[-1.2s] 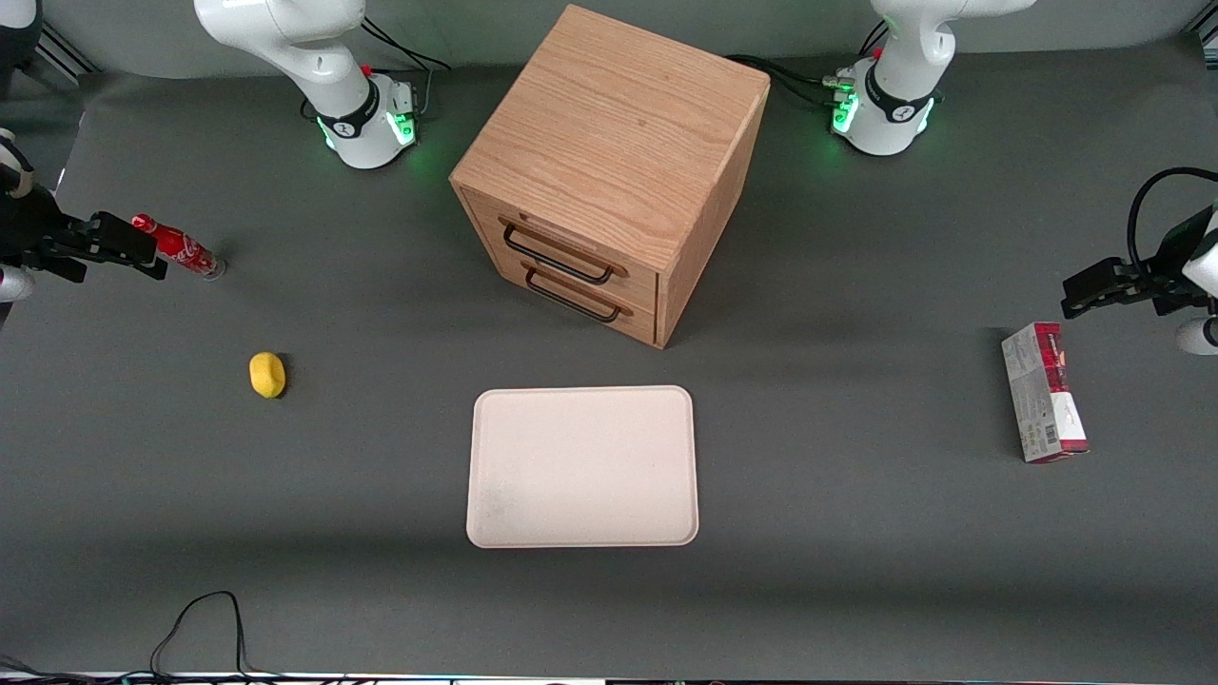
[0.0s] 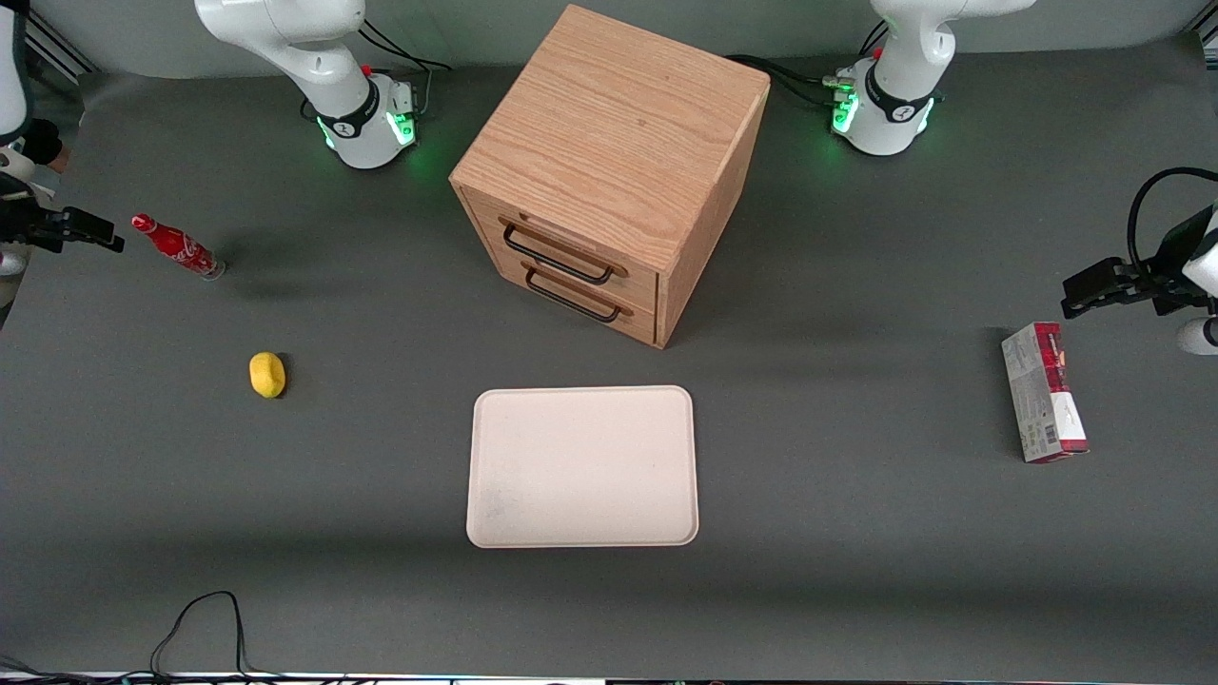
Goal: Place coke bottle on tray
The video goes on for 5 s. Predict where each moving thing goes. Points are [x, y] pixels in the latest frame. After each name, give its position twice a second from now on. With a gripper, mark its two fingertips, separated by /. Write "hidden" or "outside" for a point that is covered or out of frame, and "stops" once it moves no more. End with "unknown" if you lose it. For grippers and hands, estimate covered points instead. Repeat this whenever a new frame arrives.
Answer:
red coke bottle: [183, 249] [183, 249] [183, 249] [181, 250] [152, 268] [122, 288] [120, 327] [184, 358] [291, 403] [399, 448] [478, 487]
gripper: [64, 248]/[120, 247] [105, 237]/[153, 236] [128, 232]/[173, 230] [147, 234]/[167, 233] [142, 234]/[158, 233] [75, 271]/[95, 271] [51, 304]/[78, 304] [140, 331]/[168, 332] [298, 369]/[323, 369] [414, 431]/[437, 432] [453, 477]/[474, 477]

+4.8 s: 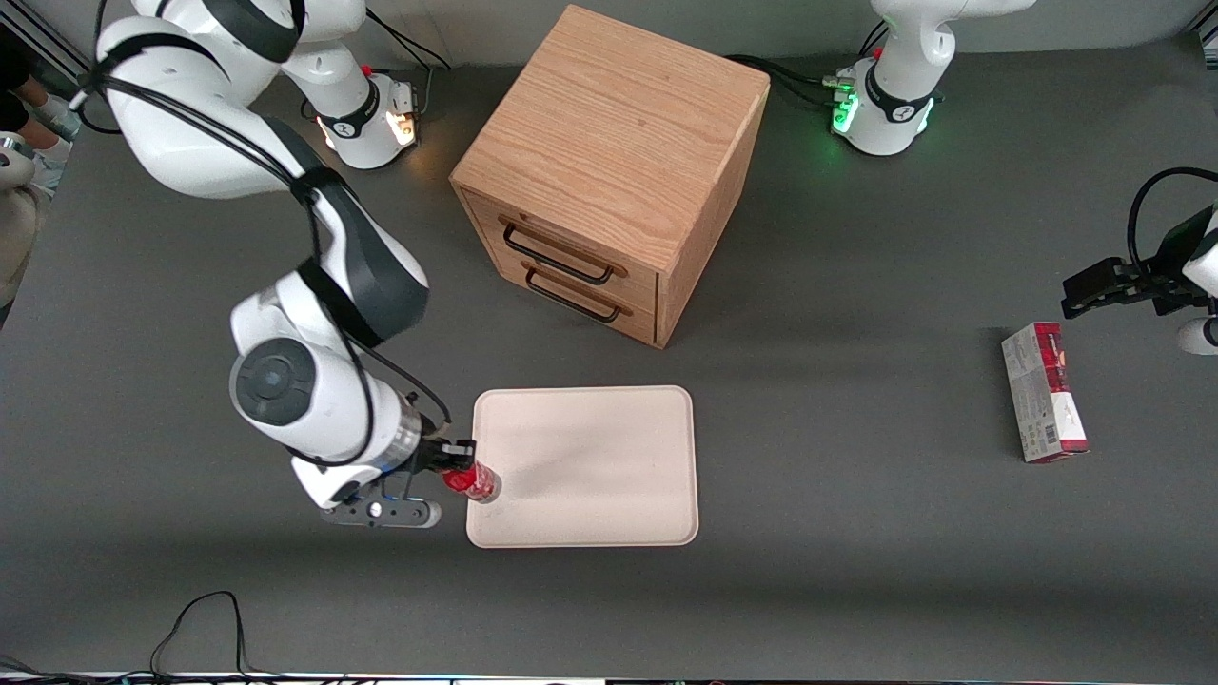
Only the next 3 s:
red coke bottle: [472, 479] [491, 502] stops
gripper: [442, 466]/[463, 466] [465, 486]/[486, 486] [451, 492]/[496, 493] [419, 489]/[481, 492] [279, 404]/[346, 410] [143, 283]/[211, 289] [116, 232]/[184, 236]

